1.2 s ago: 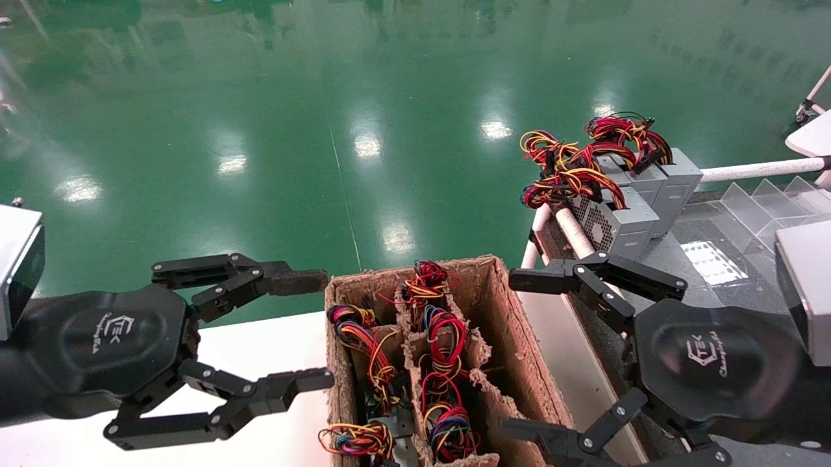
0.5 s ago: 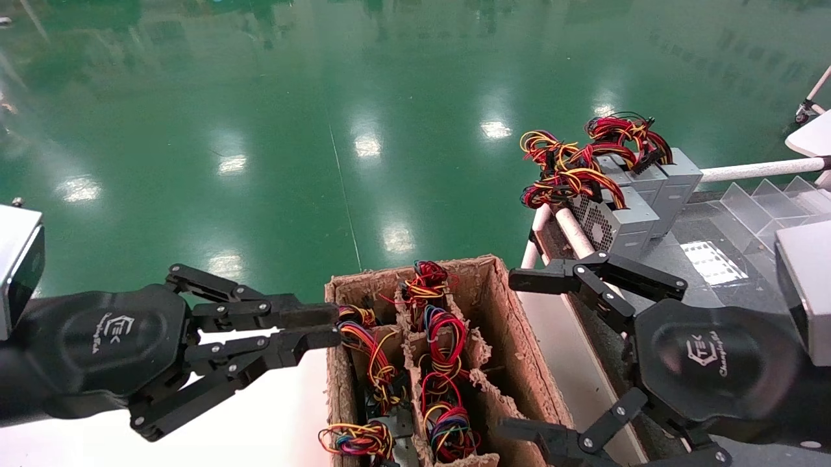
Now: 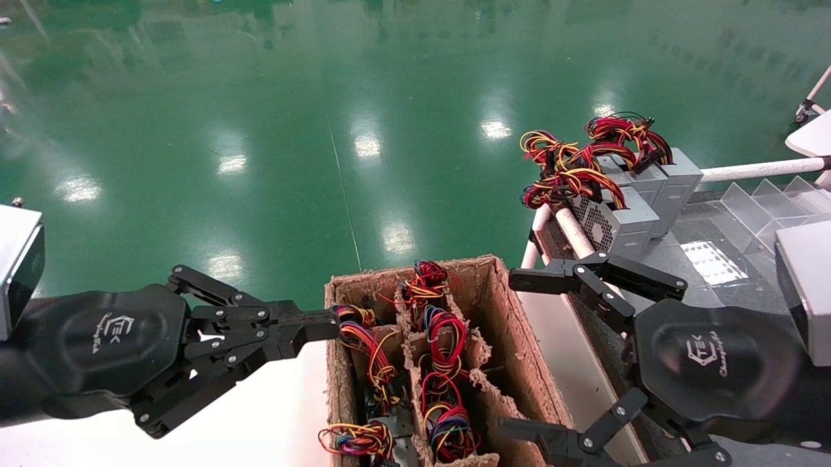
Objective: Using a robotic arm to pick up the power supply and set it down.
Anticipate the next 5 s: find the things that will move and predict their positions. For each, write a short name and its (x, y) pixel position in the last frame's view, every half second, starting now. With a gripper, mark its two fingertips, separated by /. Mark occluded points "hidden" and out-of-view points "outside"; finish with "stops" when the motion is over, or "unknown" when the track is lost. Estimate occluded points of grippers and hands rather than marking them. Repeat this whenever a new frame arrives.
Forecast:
grey power supply with coloured cables: (448, 433) (448, 433) (448, 433) (448, 433) (448, 433) (448, 433) (448, 432) (451, 423) (469, 369) (562, 255) (690, 217)
robot's left gripper: (340, 328)/(340, 320) (340, 334)/(339, 315) (334, 360)/(333, 293) (320, 391)/(321, 273) (312, 403)/(314, 266) stops
robot's right gripper: (501, 424)/(508, 307) (503, 417)/(511, 303) (494, 402)/(509, 323) (460, 442)/(474, 376) (448, 449)/(460, 390) (449, 439)/(457, 401) (452, 433)/(455, 419) (451, 405)/(453, 399) (477, 320)/(478, 314) (601, 178)/(604, 172) (753, 147)/(758, 142)

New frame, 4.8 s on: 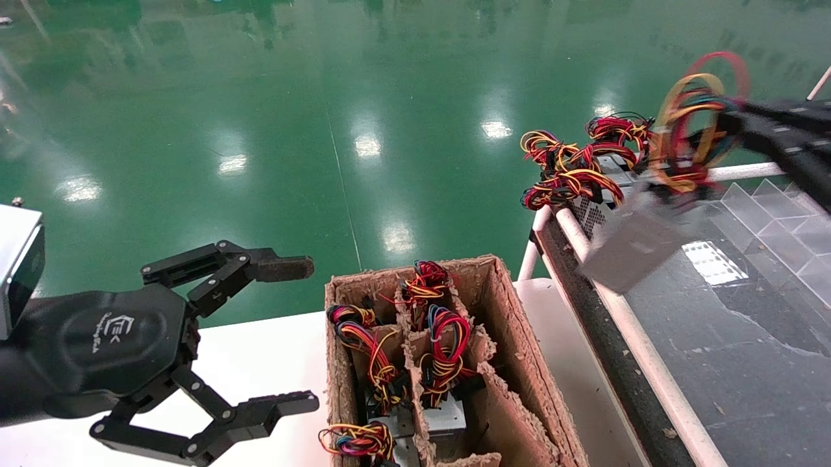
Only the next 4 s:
grey power supply with coloured cables: (656, 197) (741, 246) (708, 241) (675, 231) (663, 204) (660, 205) (665, 209) stops
robot's right gripper: (701, 142)/(706, 137) (788, 170)/(794, 166) (754, 180)/(759, 176) (700, 168)/(704, 164) (672, 150)/(676, 146) (661, 147)/(665, 143) (667, 146)/(676, 138) (683, 112)/(713, 91) (647, 125)/(689, 86)

